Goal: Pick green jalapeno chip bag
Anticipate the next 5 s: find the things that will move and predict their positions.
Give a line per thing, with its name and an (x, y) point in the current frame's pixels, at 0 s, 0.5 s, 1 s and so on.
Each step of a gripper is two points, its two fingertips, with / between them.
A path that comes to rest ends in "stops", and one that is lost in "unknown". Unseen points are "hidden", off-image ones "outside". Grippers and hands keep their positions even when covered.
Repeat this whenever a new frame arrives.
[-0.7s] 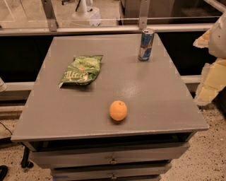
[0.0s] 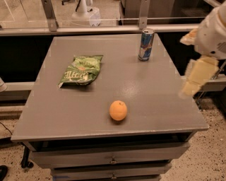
green jalapeno chip bag: (81, 70) (81, 70) (81, 70) (81, 70) (81, 70) (81, 70) (81, 69) (81, 68) (81, 67) (78, 64) (72, 55)
robot gripper with yellow fingers: (182, 96)/(181, 41) (148, 90)/(148, 38) (114, 83)/(116, 35) (90, 81)/(92, 36) (83, 87)/(85, 45) (82, 90)/(84, 53) (78, 87)/(80, 66) (79, 79)/(78, 72) (79, 75)/(78, 69) (78, 68)/(77, 62) (72, 55)/(73, 49)

